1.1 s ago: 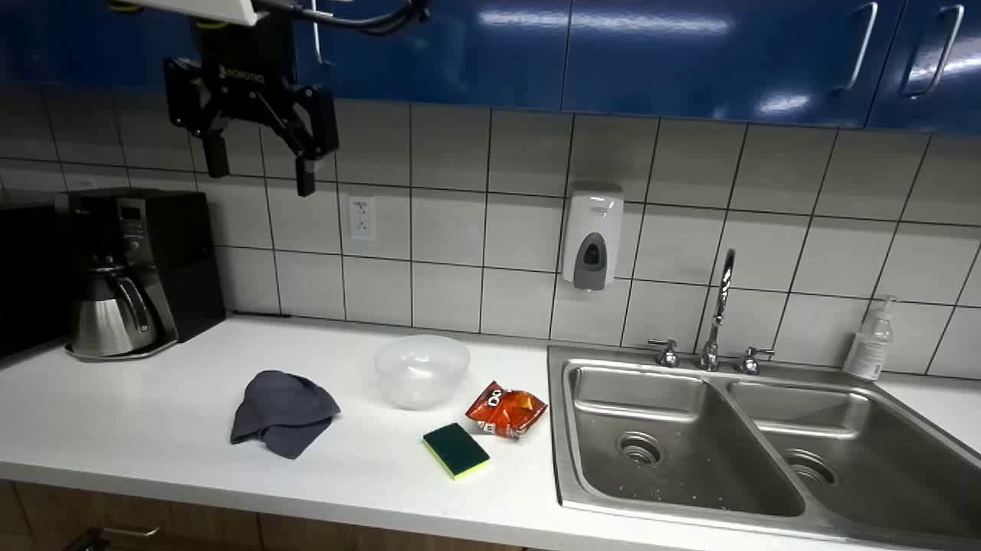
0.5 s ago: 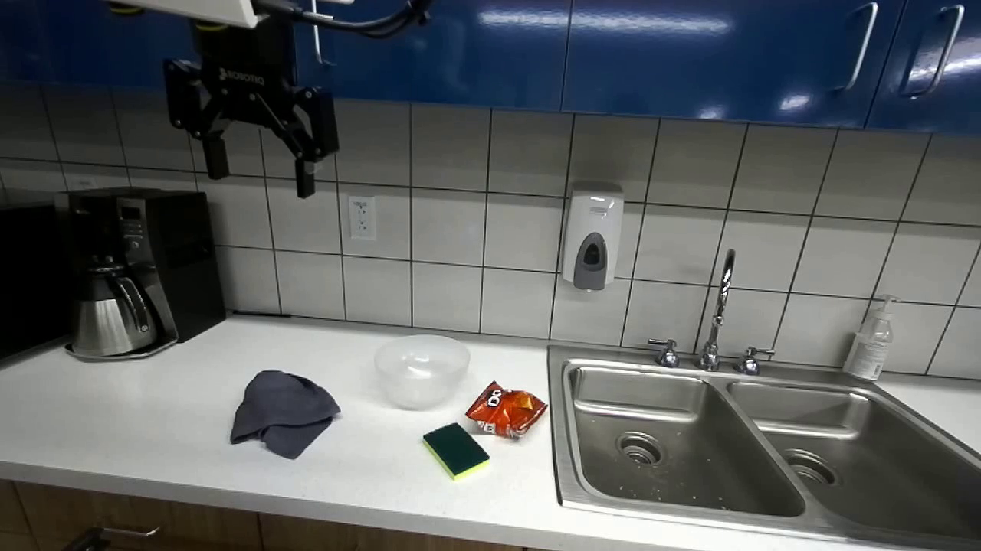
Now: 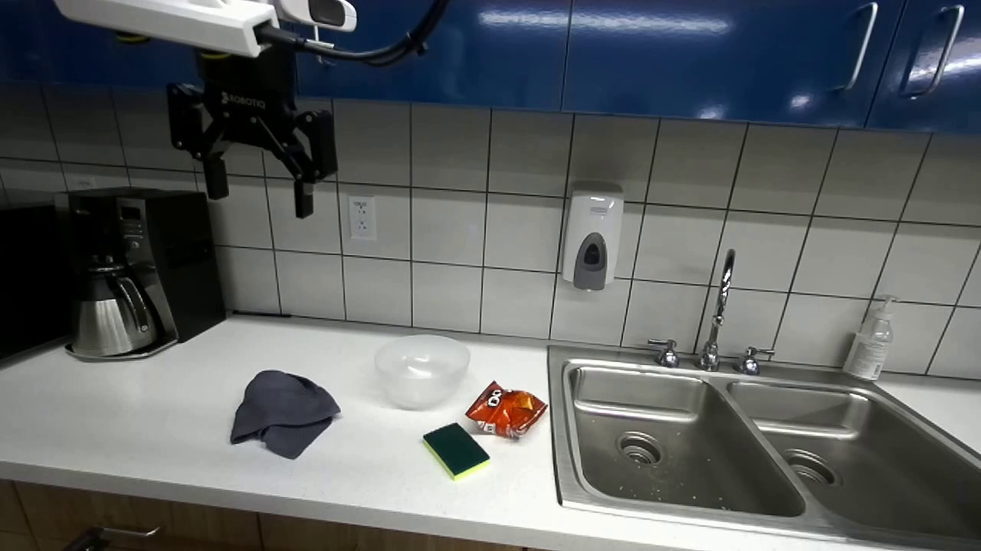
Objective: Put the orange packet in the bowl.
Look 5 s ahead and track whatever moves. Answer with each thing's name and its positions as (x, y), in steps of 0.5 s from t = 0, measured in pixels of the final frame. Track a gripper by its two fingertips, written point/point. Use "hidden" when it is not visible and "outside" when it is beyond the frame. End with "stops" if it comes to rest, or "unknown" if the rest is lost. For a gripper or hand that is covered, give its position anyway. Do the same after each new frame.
gripper: (306, 214)/(224, 199) (339, 254)/(270, 237) (381, 303)/(329, 282) (425, 338)/(384, 315) (461, 358)/(427, 336) (485, 372)/(456, 351) (506, 387)/(481, 367) (520, 398)/(497, 379) (526, 408)/(506, 389) (526, 408)/(513, 394) (521, 402)/(520, 401)

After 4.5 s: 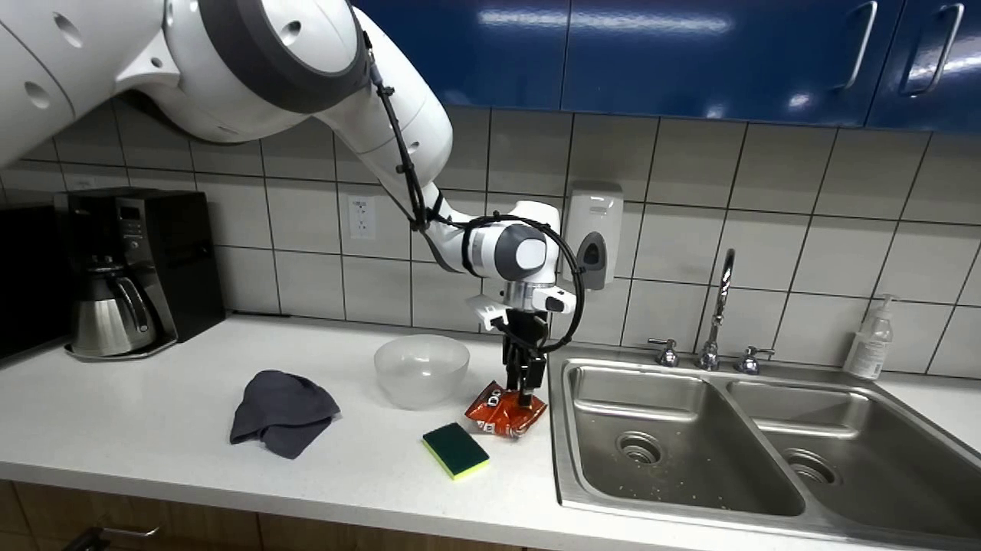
orange chip packet: (506, 410) (508, 405) (510, 400) (503, 385) (475, 352) (439, 342) (421, 348) (414, 358) (414, 364) (415, 373) (415, 376)
gripper: (527, 408)/(512, 393) (521, 403)/(519, 400) (525, 402)/(525, 402) (517, 361)/(517, 361) (490, 331)/(490, 331) (445, 323)/(444, 323) (426, 334)/(426, 334) (423, 344)/(422, 343) (431, 347)/(415, 335) (429, 326)/(398, 309) (390, 318)/(348, 302)

